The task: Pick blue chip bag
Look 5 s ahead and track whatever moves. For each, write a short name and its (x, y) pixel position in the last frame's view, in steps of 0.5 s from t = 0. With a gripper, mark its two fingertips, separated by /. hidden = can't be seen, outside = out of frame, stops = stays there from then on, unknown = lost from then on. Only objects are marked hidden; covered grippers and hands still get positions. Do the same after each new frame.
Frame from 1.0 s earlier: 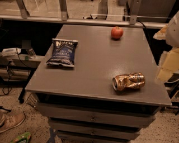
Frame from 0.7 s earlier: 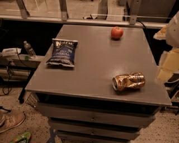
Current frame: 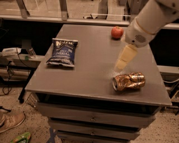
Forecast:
blue chip bag: (63, 53) (63, 53) (63, 53) (63, 53) (63, 53) (63, 53) (63, 53) (62, 53) (61, 54) (62, 49) (65, 40)
robot gripper with yellow fingers: (117, 71)/(122, 40) (101, 65)/(112, 37) (95, 66)/(108, 38) (84, 68)/(97, 40) (71, 70)/(83, 41) (61, 70)/(72, 41) (56, 70)/(67, 42) (55, 69)/(63, 46) (57, 64)/(61, 54) (61, 55)/(63, 49) (64, 45)/(66, 40)

